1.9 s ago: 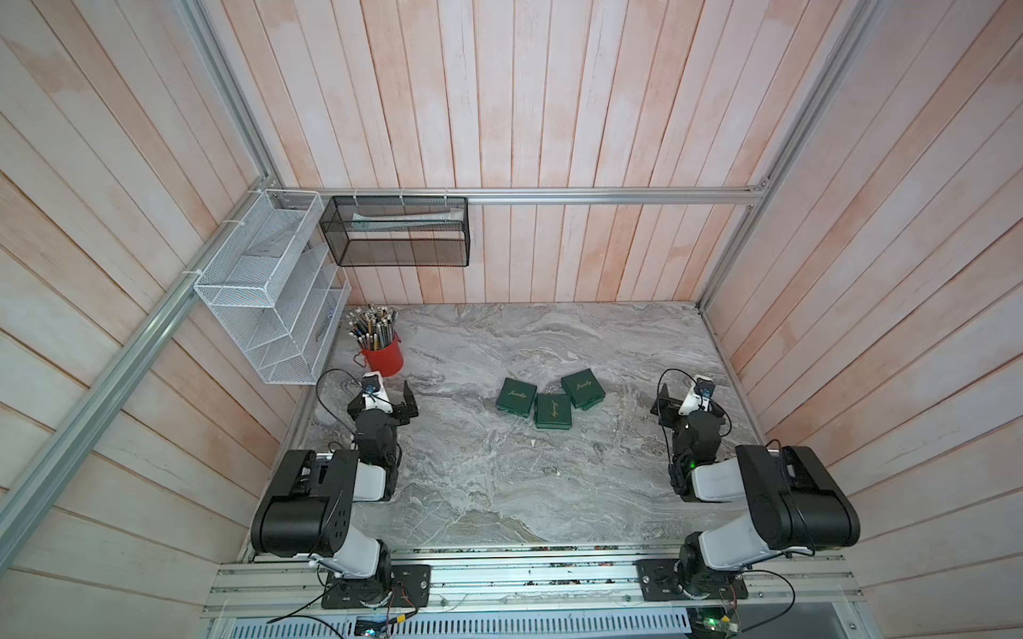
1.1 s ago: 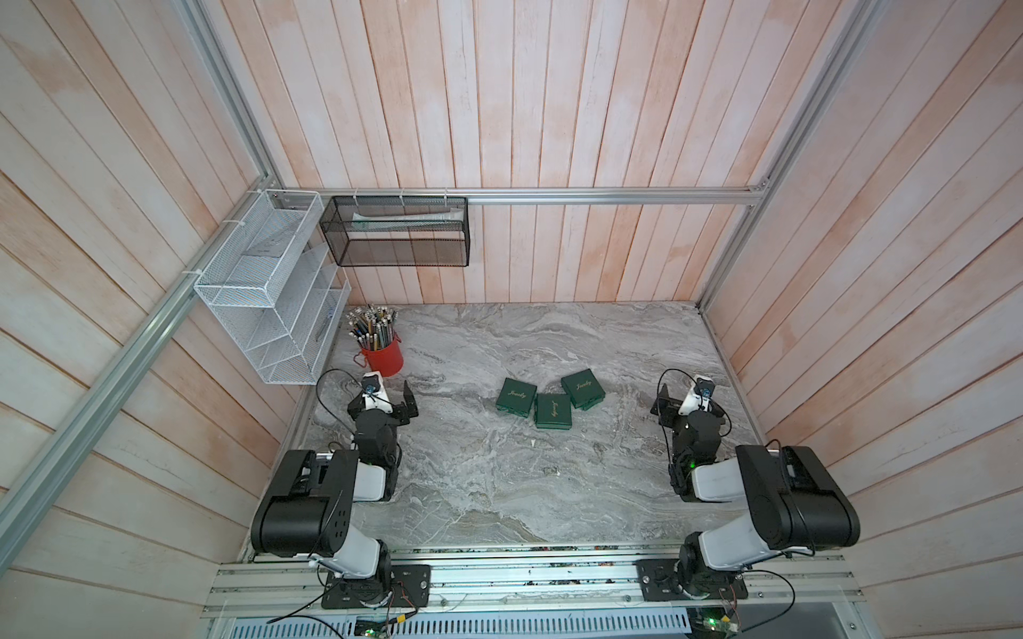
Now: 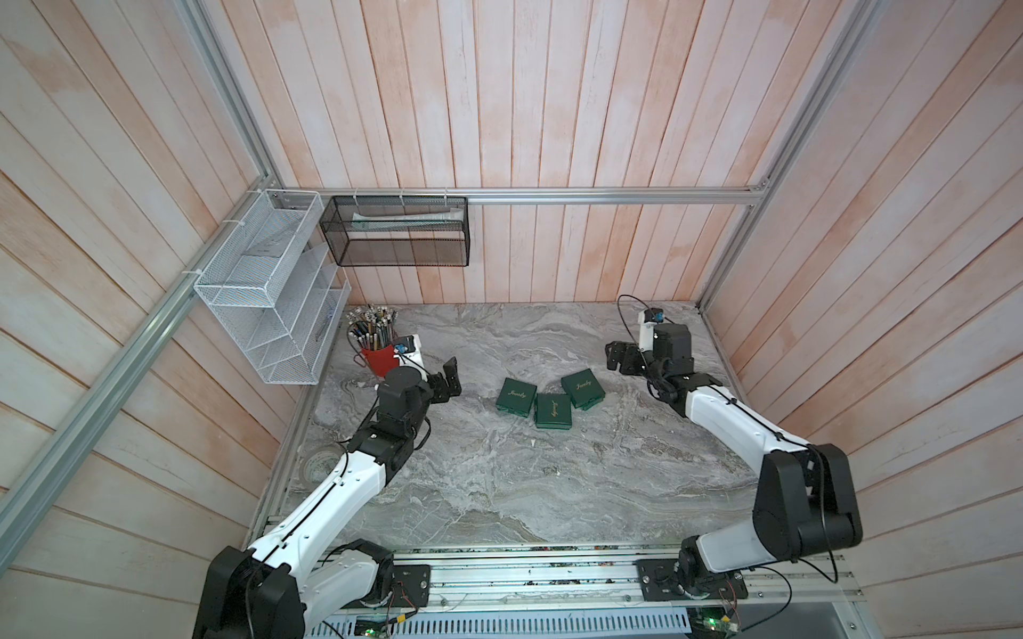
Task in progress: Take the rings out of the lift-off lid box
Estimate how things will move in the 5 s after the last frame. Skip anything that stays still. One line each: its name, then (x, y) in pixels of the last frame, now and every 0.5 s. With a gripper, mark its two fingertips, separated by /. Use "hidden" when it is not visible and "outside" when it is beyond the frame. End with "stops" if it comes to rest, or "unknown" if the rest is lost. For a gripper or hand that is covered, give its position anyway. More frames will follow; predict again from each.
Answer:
robot's left gripper: (413, 365)/(454, 360) (429, 374)/(467, 370) (431, 375)/(469, 371) (431, 376)/(469, 372) (430, 379)/(468, 375) (436, 386)/(472, 381) (474, 401)/(506, 399) (501, 414)/(530, 412) (512, 417)/(537, 415) (519, 420)/(543, 418) (521, 421)/(545, 417)
robot's right gripper: (607, 347)/(641, 350) (545, 391)/(577, 388) (536, 407)/(569, 406) (531, 414)/(566, 407) (534, 413)/(569, 406) (543, 412)/(572, 410) (555, 404)/(581, 409) (555, 409)/(576, 414) stops

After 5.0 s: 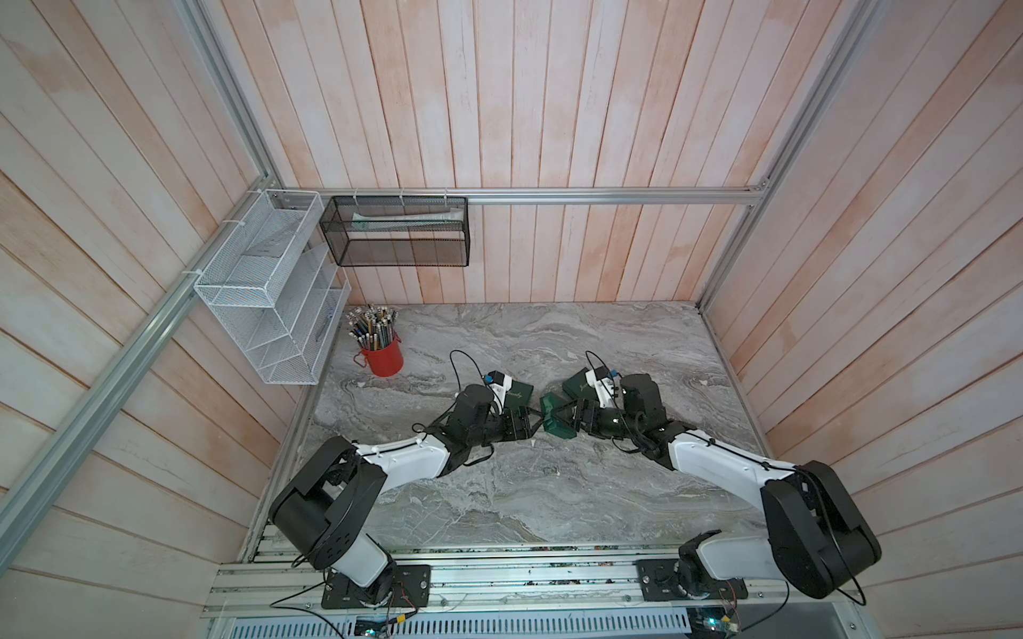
green box lid: (559, 415) (561, 417) (561, 422) (561, 425) (565, 424) (577, 425) (613, 430) stops
green box base with black insert: (558, 419) (559, 420) (559, 425) (559, 428) (554, 436) stops
robot's left gripper: (522, 421)/(545, 418) (525, 421)/(548, 418) (525, 427)/(549, 424) (522, 435)/(545, 432) (515, 449)/(539, 445) (509, 450)/(534, 446) (507, 445)/(532, 443) (510, 435)/(536, 433) stops
robot's right gripper: (552, 413)/(569, 419) (554, 414)/(571, 421) (556, 419)/(572, 428) (558, 420)/(574, 430) (558, 417)/(574, 427) (564, 421)/(582, 431) (603, 425)/(627, 438) (607, 429)/(638, 440) (593, 428)/(626, 433) (556, 425)/(569, 425) (553, 431)/(560, 431)

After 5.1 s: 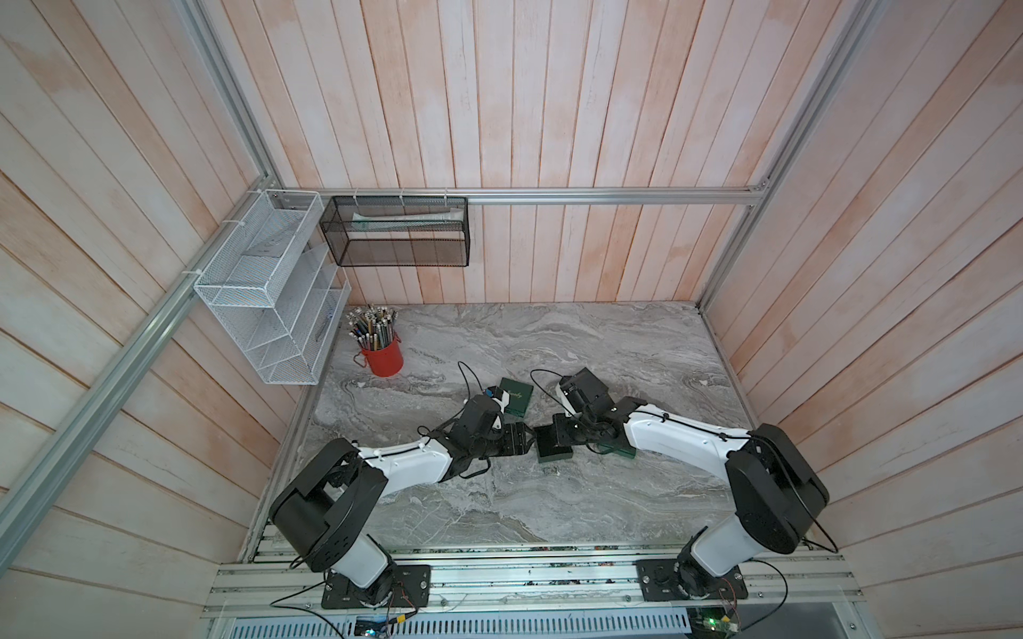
robot's left gripper: (512, 439)/(536, 436) (512, 441)/(536, 439) (511, 443)/(535, 441) (512, 446)/(535, 443) (519, 439)/(541, 436) (521, 439)/(541, 436) (529, 432)/(543, 429) (532, 431)/(538, 430) (528, 431)/(534, 430) stops
robot's right gripper: (551, 434)/(558, 433) (551, 440)/(557, 440) (553, 442)/(557, 442) (553, 438)/(554, 438) (552, 435)/(553, 435) (553, 436)/(554, 436) (549, 432)/(549, 433) (546, 432)/(547, 432) (547, 430)/(547, 430) (568, 423)/(568, 423) (577, 433)/(581, 435)

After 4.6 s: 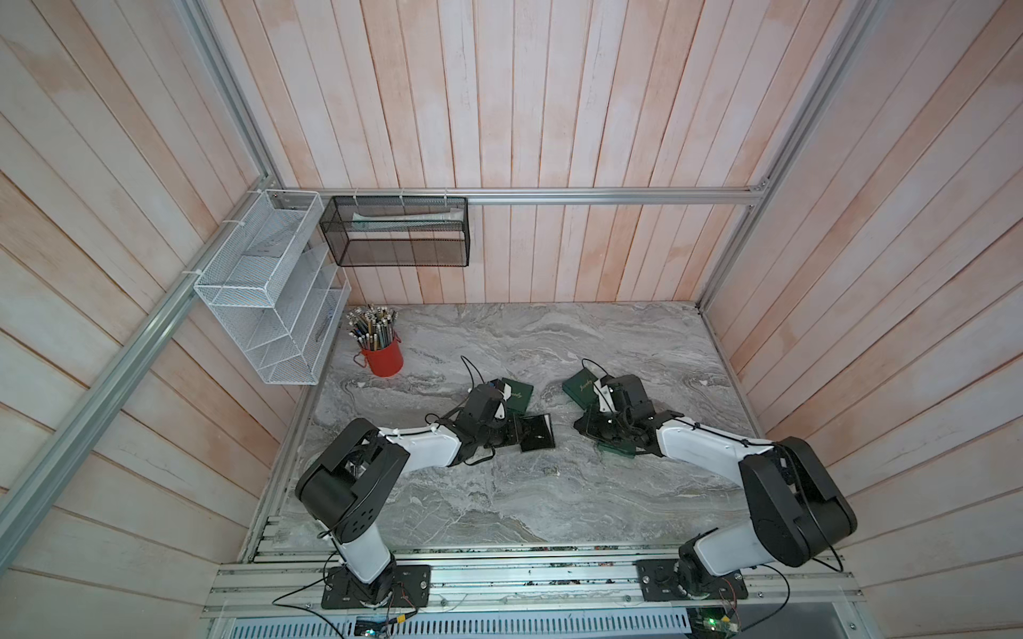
robot's right gripper: (575, 425)/(575, 425) (573, 431)/(583, 434) (567, 416)/(578, 415) (545, 434)/(554, 429) (541, 439)/(549, 433) (545, 438)/(553, 432) (546, 436)/(553, 431) (543, 442)/(550, 436) stops

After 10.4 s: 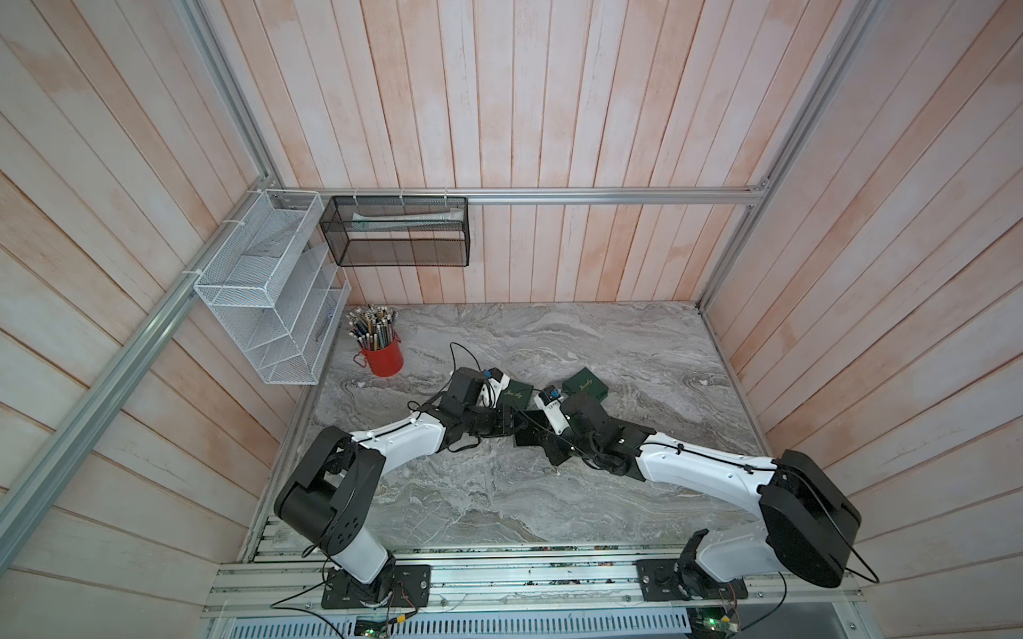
robot's right gripper: (536, 438)/(541, 436) (535, 440)/(541, 436) (536, 438)/(545, 432) (540, 435)/(549, 428) (540, 436)/(549, 430) (538, 435)/(545, 430) (542, 432)/(543, 432) (546, 428)/(547, 427) (581, 415)/(582, 414) (586, 427)/(587, 427) (577, 424)/(599, 425)

